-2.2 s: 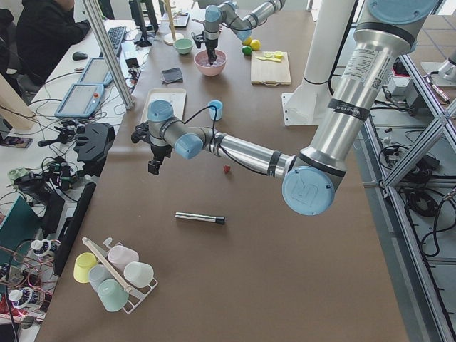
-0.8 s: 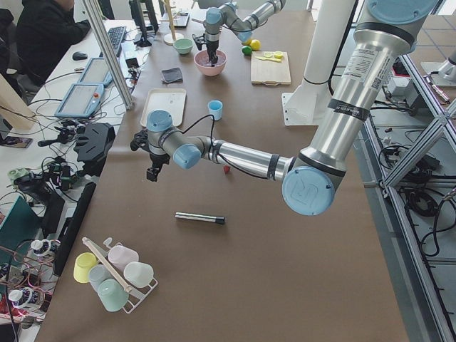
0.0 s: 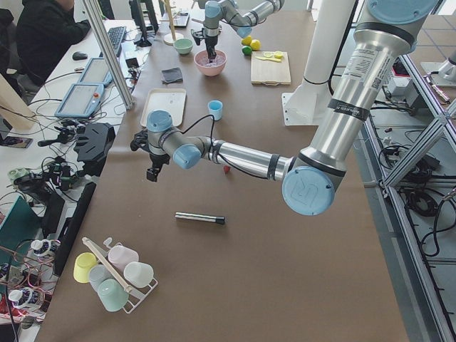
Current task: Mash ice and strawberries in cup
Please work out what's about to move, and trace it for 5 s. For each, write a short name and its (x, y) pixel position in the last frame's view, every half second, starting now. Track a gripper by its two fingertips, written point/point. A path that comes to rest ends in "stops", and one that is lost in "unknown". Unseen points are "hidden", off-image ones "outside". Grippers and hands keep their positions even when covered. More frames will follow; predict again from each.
robot's left gripper: (155, 180)/(166, 165) (156, 179)/(167, 164) (157, 177)/(168, 161) (160, 175)/(170, 159) (161, 173)/(171, 157) (161, 172)/(171, 157) (170, 164)/(181, 148) (195, 162)/(203, 146) (199, 162)/(206, 148) (209, 168)/(216, 154) (217, 174)/(224, 159)
robot's right gripper: (210, 63)/(209, 60) (208, 61)/(208, 58) (213, 86)/(213, 84) (208, 103)/(208, 100) (210, 106)/(210, 103) (213, 107)/(213, 103) (203, 87)/(203, 78) (195, 36)/(194, 28) (207, 10)/(201, 4) (224, 3)/outside outside

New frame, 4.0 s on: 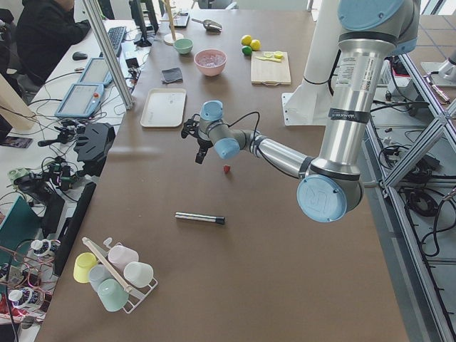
robot's left gripper: (200, 163)/(207, 148) (210, 169)/(217, 155) (218, 174)/(224, 159) (224, 174)/(228, 159) (225, 176)/(228, 161) (224, 178)/(227, 164) (223, 177)/(226, 164) (224, 174)/(227, 165) (227, 170)/(228, 164) (225, 154)/(226, 148) (216, 105)/(217, 100)
robot's right gripper: (209, 9)/(203, 3) (225, 3)/outside outside outside outside (231, 1)/outside stops

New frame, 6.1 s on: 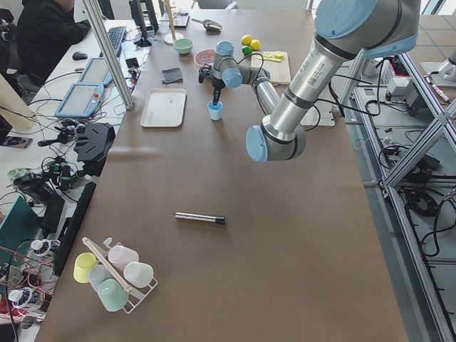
robot's left gripper: (215, 105)/(215, 100) (213, 108)/(215, 101) (201, 117)/(204, 105) (170, 163)/(177, 149) (161, 211)/(169, 193) (169, 221)/(175, 201) (176, 218)/(181, 199) (179, 222)/(184, 203) (183, 223)/(188, 205) (184, 226)/(189, 208) (186, 223)/(190, 211)

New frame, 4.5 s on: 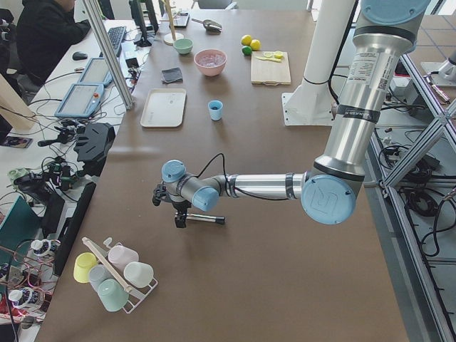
steel muddler with black tip: (200, 218) (199, 216) (198, 212) (191, 168) (184, 124) (186, 94) (196, 75) (199, 68) (206, 76) (207, 79) (203, 77)
robot's left gripper: (184, 226)/(189, 208) (186, 223)/(190, 211) (184, 214)/(186, 209) (171, 184)/(173, 179) (160, 125)/(162, 120) (178, 85)/(180, 81) (187, 68)/(189, 64) (190, 60)/(192, 57) (197, 69)/(199, 66) (202, 76)/(204, 73) (195, 69)/(197, 66)

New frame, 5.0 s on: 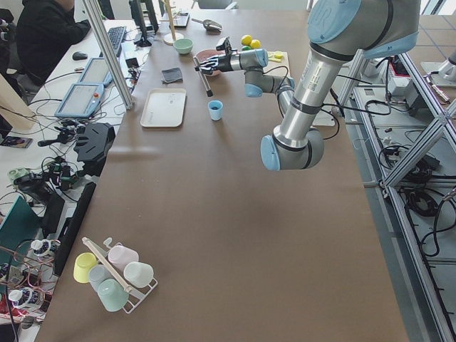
steel muddler with black tip: (203, 77) (204, 83) (204, 87) (201, 84) (199, 81) (200, 82) (202, 87) (205, 91) (206, 93) (204, 91) (197, 93)
robot's left gripper: (195, 69)/(197, 66) (195, 77)/(197, 74) (197, 81)/(199, 78) (199, 83)/(201, 81) (191, 75)/(193, 72) (192, 75)/(194, 72) (195, 84)/(198, 81) (196, 84)/(198, 81) (197, 88)/(199, 85) (197, 84)/(199, 81) (184, 78)/(186, 75)

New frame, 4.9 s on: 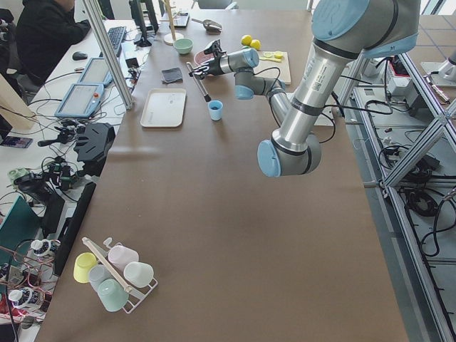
steel muddler with black tip: (199, 82) (192, 127) (185, 172) (184, 199) (188, 207) (193, 216) stops
robot's left gripper: (189, 76)/(191, 73) (169, 107)/(171, 104) (166, 164)/(168, 159) (170, 206)/(172, 201) (177, 215)/(178, 209) (176, 215)/(180, 203) (165, 202)/(171, 181) (165, 208)/(171, 184) (198, 230)/(203, 204) (201, 237)/(205, 211) (195, 238)/(200, 212)

